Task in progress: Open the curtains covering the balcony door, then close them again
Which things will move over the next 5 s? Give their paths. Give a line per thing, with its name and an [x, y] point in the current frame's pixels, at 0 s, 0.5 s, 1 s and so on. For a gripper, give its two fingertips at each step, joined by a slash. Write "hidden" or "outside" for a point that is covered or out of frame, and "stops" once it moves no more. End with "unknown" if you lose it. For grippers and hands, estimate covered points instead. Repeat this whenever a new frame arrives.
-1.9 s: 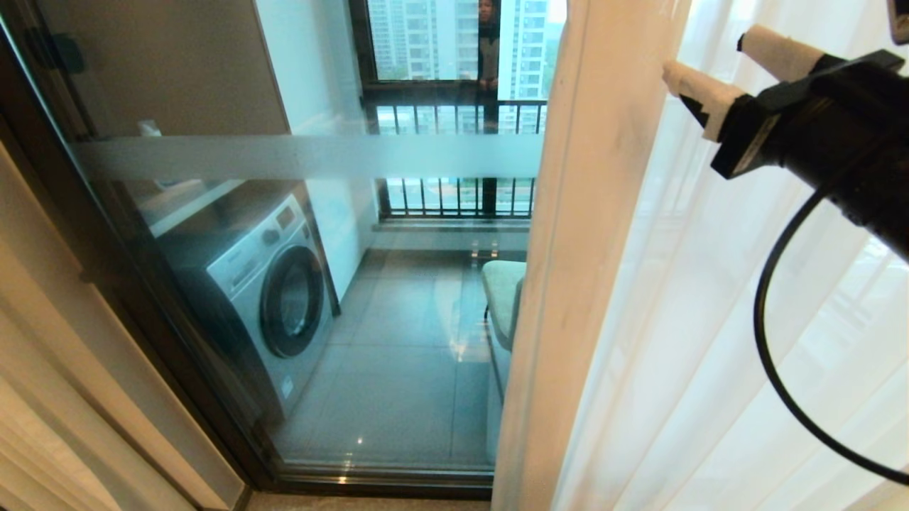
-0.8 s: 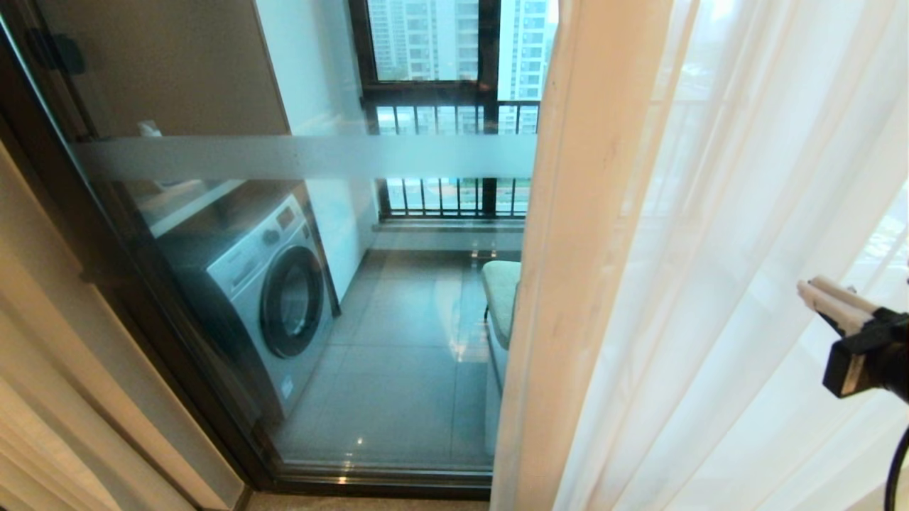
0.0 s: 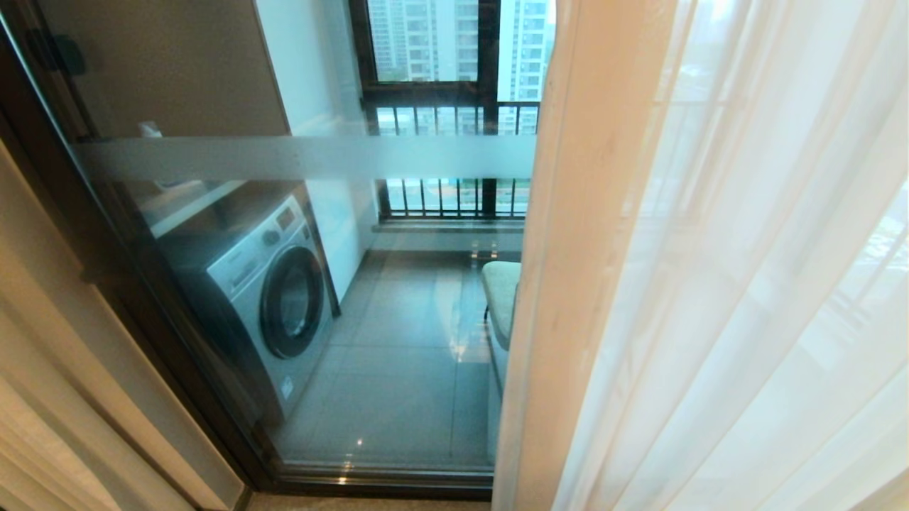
sheer white curtain: [719, 264] [719, 264] [719, 264] [719, 264] [719, 264] [719, 264] [719, 264] [746, 273] [778, 287] [812, 313] [830, 355]
sheer white curtain: [61, 405] [61, 405] [61, 405] [61, 405] [61, 405] [61, 405] [61, 405] [69, 389] [75, 366] [85, 344] [96, 316]

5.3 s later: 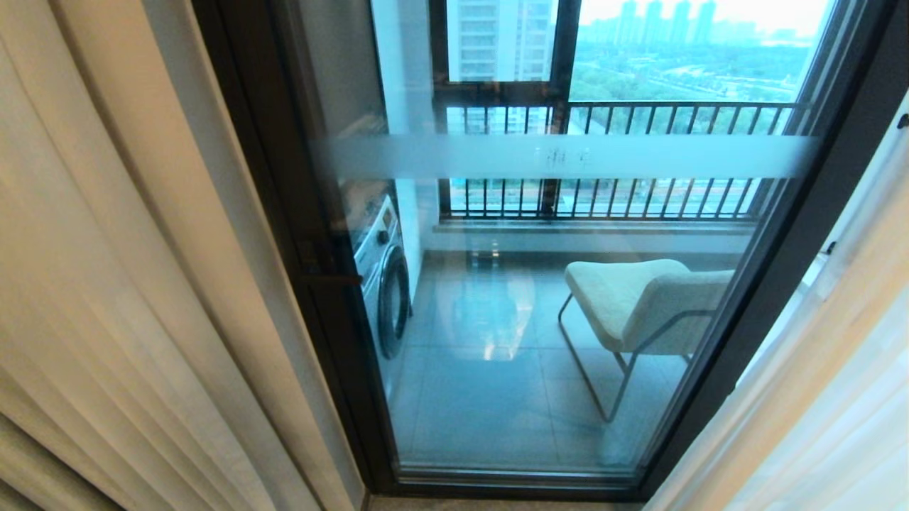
sheer white curtain: [839, 385] [842, 407] [842, 414] stops
sheer white curtain: [104, 299] [113, 287] stops

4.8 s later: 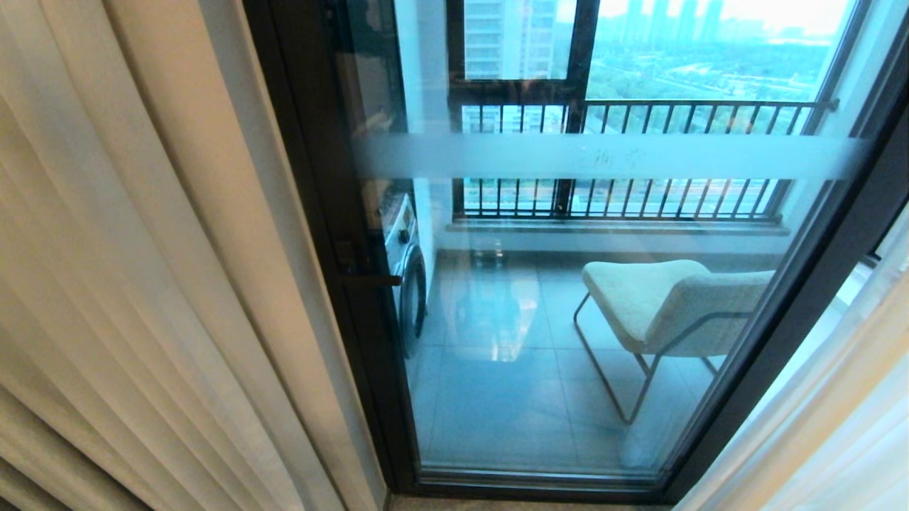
left gripper: outside outside outside [42, 34]/[3, 29] [60, 40]/[12, 30] [65, 33]/[21, 24] [63, 36]/[30, 30] [42, 39]/[31, 35] [28, 29]/[21, 26] [19, 16]/[12, 13] [24, 9]/[17, 6]

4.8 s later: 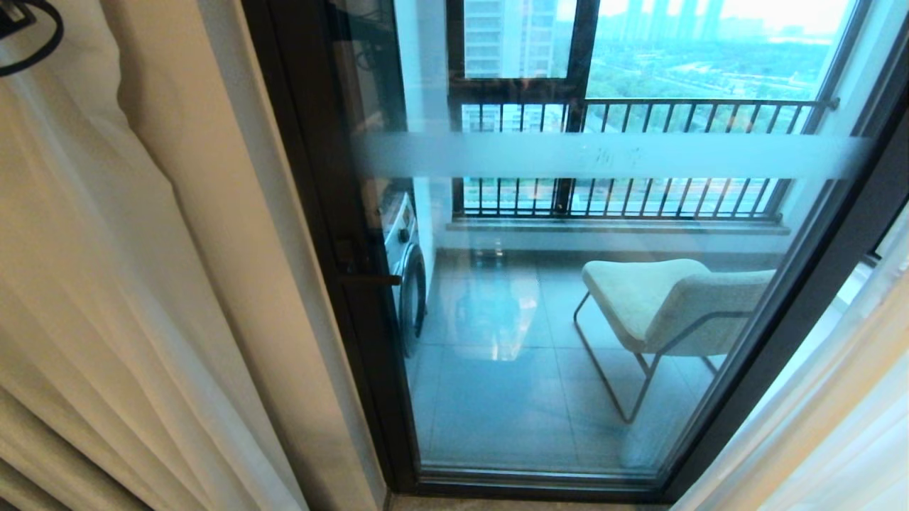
sheer white curtain: [111, 278] [116, 274] [126, 265] [144, 257] stops

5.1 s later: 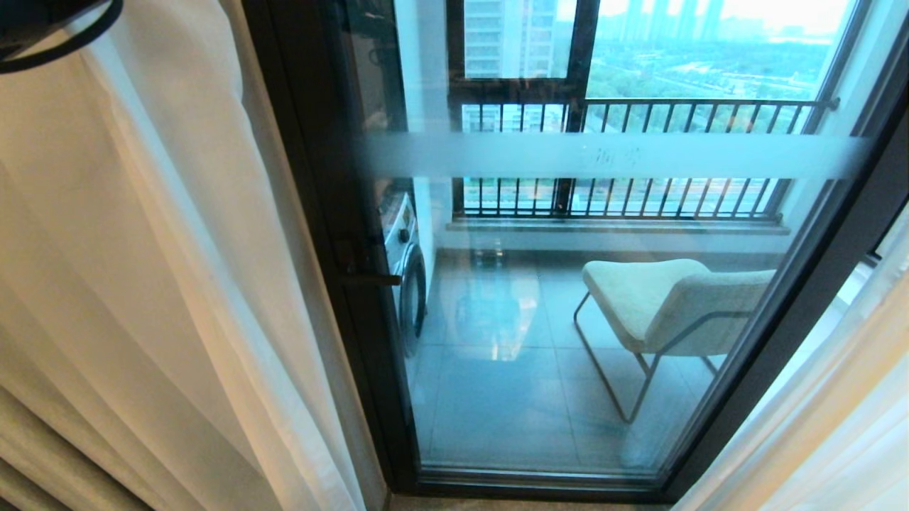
sheer white curtain: [842, 414] [840, 402] [831, 369] [817, 329] [792, 299] [757, 279] [722, 267] [685, 257] [650, 252] [629, 249] [621, 248]

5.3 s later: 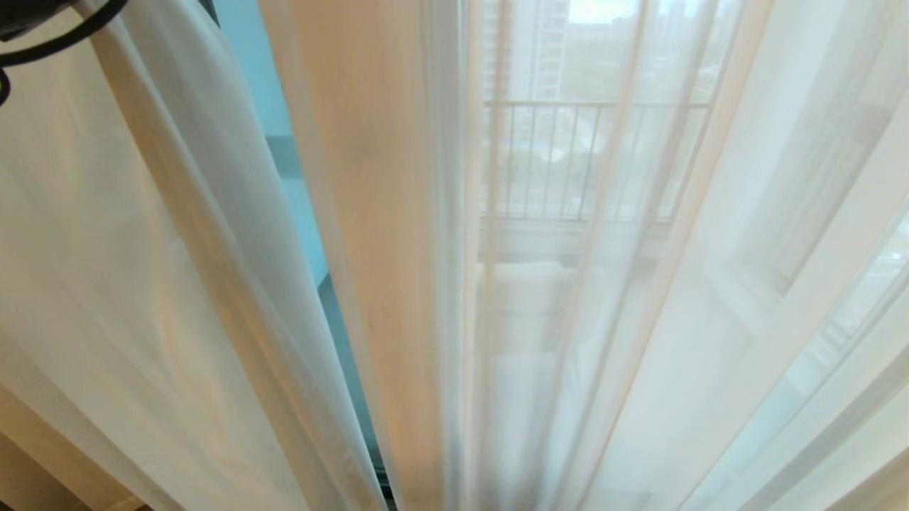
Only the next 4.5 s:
sheer white curtain: [158, 251] [167, 246] [178, 248] [202, 248] [253, 247] [290, 244] [327, 241] [362, 239] [349, 240] [303, 244]

